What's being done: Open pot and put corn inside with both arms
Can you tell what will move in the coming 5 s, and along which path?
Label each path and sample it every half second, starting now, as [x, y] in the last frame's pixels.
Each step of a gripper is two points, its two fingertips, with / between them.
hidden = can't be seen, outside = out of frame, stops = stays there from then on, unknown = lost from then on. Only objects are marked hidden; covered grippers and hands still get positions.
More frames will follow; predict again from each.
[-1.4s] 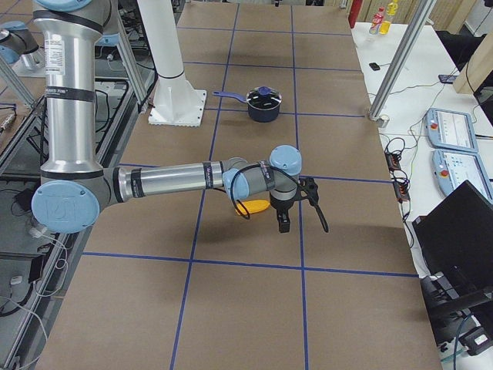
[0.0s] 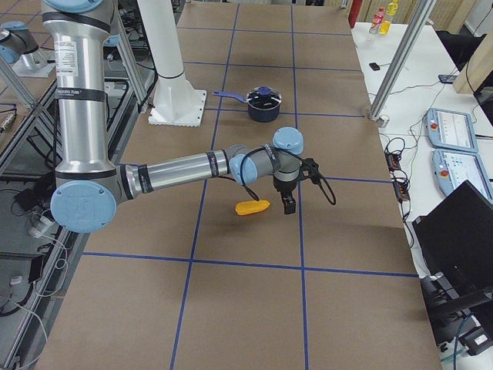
robot's left gripper: outside/[293, 3] [302, 1]/[300, 7] [300, 17]/[298, 24] [297, 35]/[293, 43] [292, 49]/[287, 57] [285, 58]/[281, 67] stops
robot's right gripper: [280, 192]/[287, 212] [282, 195]/[290, 215] [280, 194]/[287, 214] [274, 192]/[280, 212] [267, 194]/[272, 215] [262, 189]/[268, 209] [257, 188]/[263, 206] [252, 192]/[259, 210] [249, 195]/[255, 211] [248, 199]/[254, 212] [247, 201]/[252, 211]

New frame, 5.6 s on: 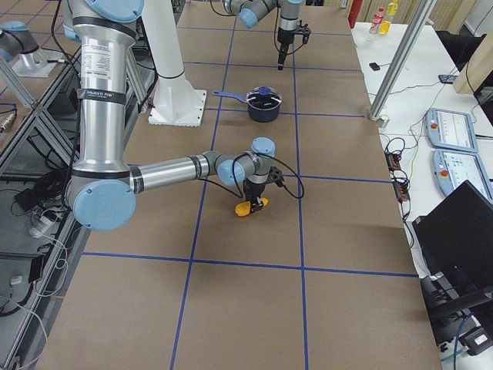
yellow corn cob: [251, 207] [255, 200] [265, 178] [272, 160] [277, 145] [277, 144] [277, 144] [277, 142] [276, 141] [275, 136] [271, 123]
robot's left gripper: [283, 60]/[281, 70] [283, 60]/[281, 70] [278, 66]/[274, 76] [271, 76]/[265, 86] [269, 83]/[263, 93] [269, 86]/[263, 96] [267, 89]/[262, 98] [266, 91]/[263, 97] [267, 90]/[263, 96] [273, 85]/[270, 92] [281, 75]/[278, 81]
robot's right gripper: [247, 204]/[251, 212] [251, 198]/[255, 205] [261, 177]/[265, 185] [272, 151]/[276, 158] [274, 144]/[278, 151] [274, 143]/[278, 150] [274, 142]/[278, 150] [273, 143]/[277, 150] [273, 142]/[277, 150] [272, 135]/[276, 142] [268, 121]/[273, 128]

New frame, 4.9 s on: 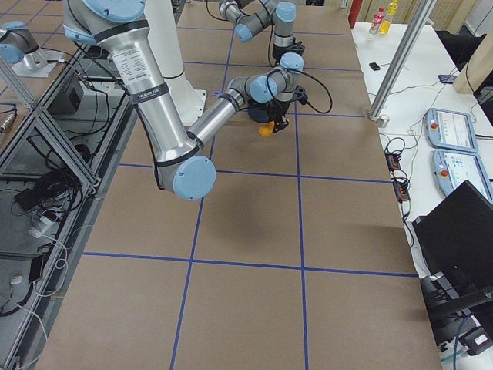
yellow corn cob: [273, 126] [266, 109] [262, 97] [263, 101] [264, 104] stops
glass lid with blue knob: hidden hidden [290, 63] [290, 58] [289, 53] [284, 50] [278, 49] hidden hidden hidden [270, 49]
robot's left gripper: [280, 78]/[276, 84] [286, 65]/[282, 71] [292, 53]/[288, 58] [293, 48]/[289, 53] [291, 45]/[287, 50] [287, 41]/[283, 46] [278, 39]/[274, 43] [273, 38]/[269, 42] stops
robot's right gripper: [269, 125]/[274, 132] [262, 106]/[266, 112] [258, 91]/[262, 97] [262, 87]/[266, 93] [263, 86]/[266, 93] [263, 79]/[270, 92] [270, 77]/[278, 91] [274, 79]/[281, 93] [274, 81]/[282, 95] stops

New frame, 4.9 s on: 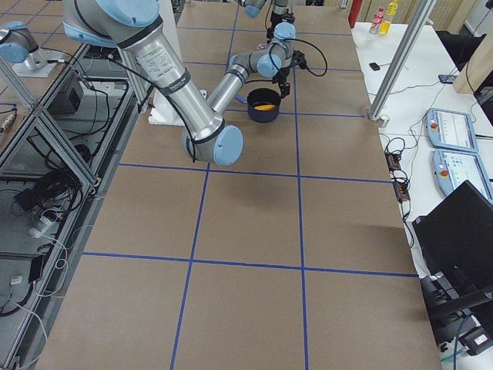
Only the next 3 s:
robot's left gripper: [273, 39]/[268, 43] [274, 37]/[268, 43] [281, 29]/[276, 35] [287, 17]/[283, 23] [288, 9]/[284, 15] [287, 6]/[283, 12] [284, 5]/[281, 11]
robot's right gripper: [274, 84]/[282, 97] [276, 84]/[284, 98] [285, 90]/[293, 105] [296, 110]/[303, 126] [302, 139]/[305, 156] [297, 176]/[300, 197] [280, 206]/[279, 230]

